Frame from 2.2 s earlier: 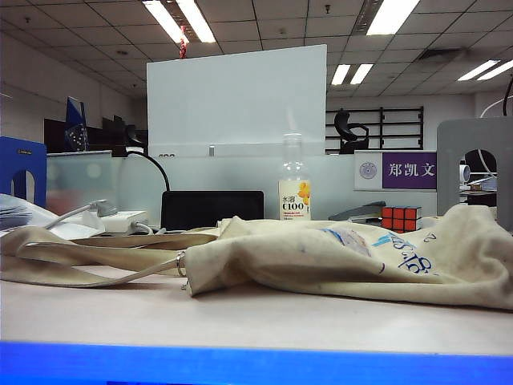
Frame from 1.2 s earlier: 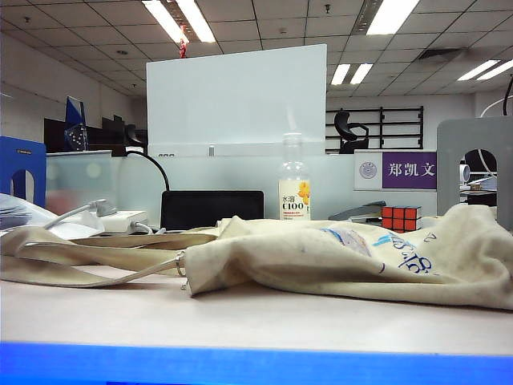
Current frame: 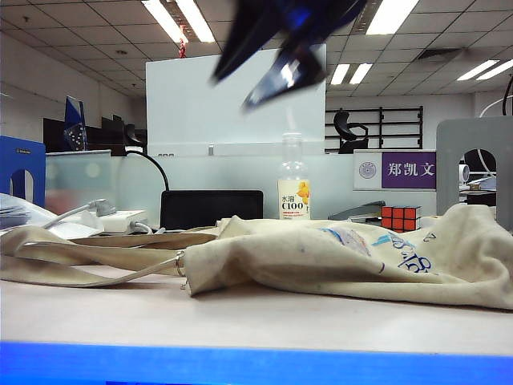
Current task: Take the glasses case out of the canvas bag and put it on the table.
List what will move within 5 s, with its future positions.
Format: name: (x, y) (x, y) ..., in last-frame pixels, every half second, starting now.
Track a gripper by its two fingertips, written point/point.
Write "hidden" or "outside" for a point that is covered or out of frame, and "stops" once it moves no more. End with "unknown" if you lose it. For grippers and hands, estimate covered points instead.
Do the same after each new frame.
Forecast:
robot's right gripper: (204, 86)/(237, 114) (102, 164)/(146, 184) (60, 210)/(108, 213) (74, 249)/(118, 247) (32, 245)/(82, 244) (38, 280)/(71, 277) (14, 234)/(59, 235) (43, 246)/(83, 245) (3, 248)/(45, 249) outside/(23, 241) (6, 266)/(26, 267)

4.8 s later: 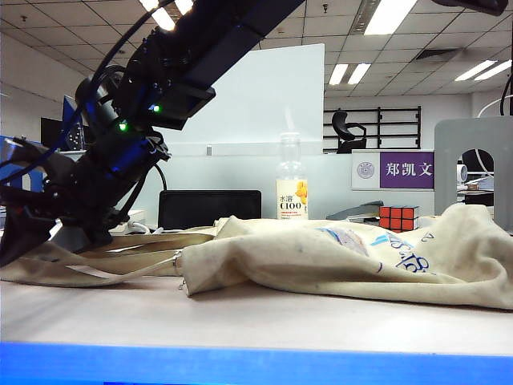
beige canvas bag: (313, 260) (313, 260) (311, 256) (309, 255) (302, 253) (278, 244) (226, 254) (230, 270) (259, 254) (310, 248) (295, 257)
robot's right gripper: outside/(34, 266) (5, 265)/(8, 265) (23, 182)/(25, 183) (27, 204)/(30, 205) (30, 191)/(32, 192) (23, 31)/(26, 33) (8, 1)/(10, 3) (68, 165)/(70, 166) (239, 178)/(241, 179) (289, 124)/(290, 124) (165, 166)/(166, 166)

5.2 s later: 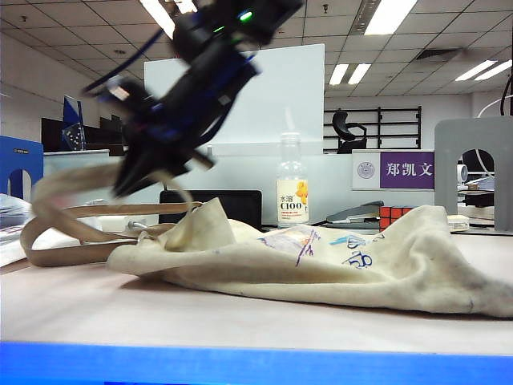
beige canvas bag: (290, 260) (289, 261) (289, 261) (289, 261) (289, 261) (289, 261) (289, 260) (288, 254) (286, 244) (249, 223) (208, 205)
robot's right gripper: (121, 193)/(123, 194) (61, 165)/(115, 182) (34, 115)/(93, 143) (29, 178)/(84, 200) (19, 207)/(74, 225) outside/(50, 229) (14, 251)/(22, 251) (68, 112)/(71, 113) (72, 25)/(74, 27) outside outside

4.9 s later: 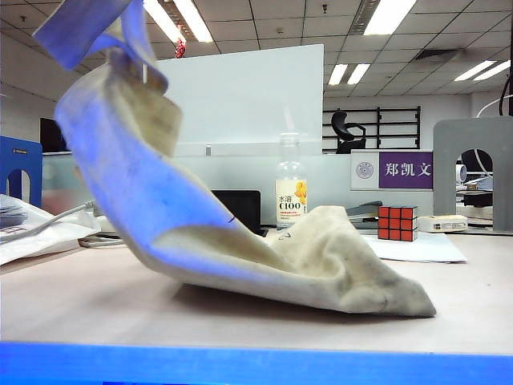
beige canvas bag: (205, 209) (222, 180) (205, 173) (173, 176) (161, 177) (154, 183) (143, 194) (100, 212) (87, 209) (131, 161) (222, 124)
robot's left gripper: outside outside outside outside/(16, 100) outside/(28, 109) outside/(35, 170) outside outside outside outside outside

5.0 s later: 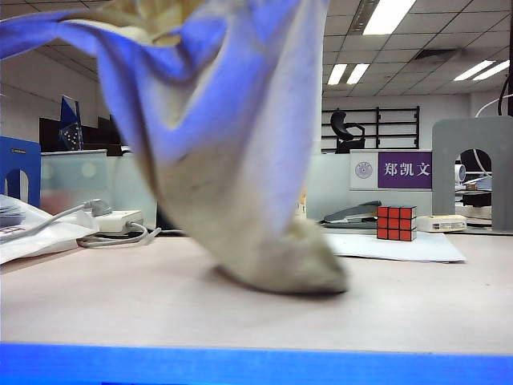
beige canvas bag: (220, 124) (245, 127) (204, 154) (155, 164) (164, 161) (212, 155) (246, 151) (260, 170) (386, 113) (489, 75) (458, 119)
robot's left gripper: outside outside outside outside outside (11, 101)/outside (35, 17)/outside outside outside outside (26, 1)/outside

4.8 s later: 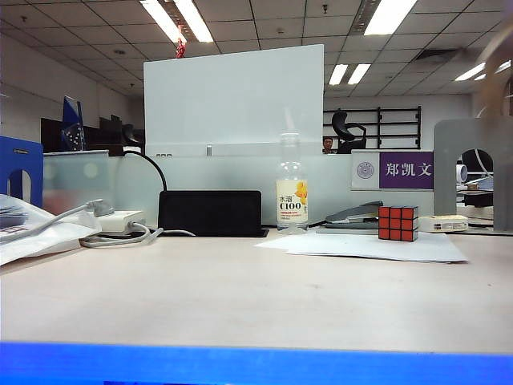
beige canvas bag: (505, 88) (384, 169) (320, 180) (278, 198) (253, 232) (279, 207) (332, 152) (325, 156) (340, 145) (355, 139) (344, 150)
robot's left gripper: (25, 2)/outside (18, 33)/outside (1, 132)/(42, 24) (2, 229)/(53, 142) (21, 223)/(69, 147) (25, 213)/(71, 135) stops

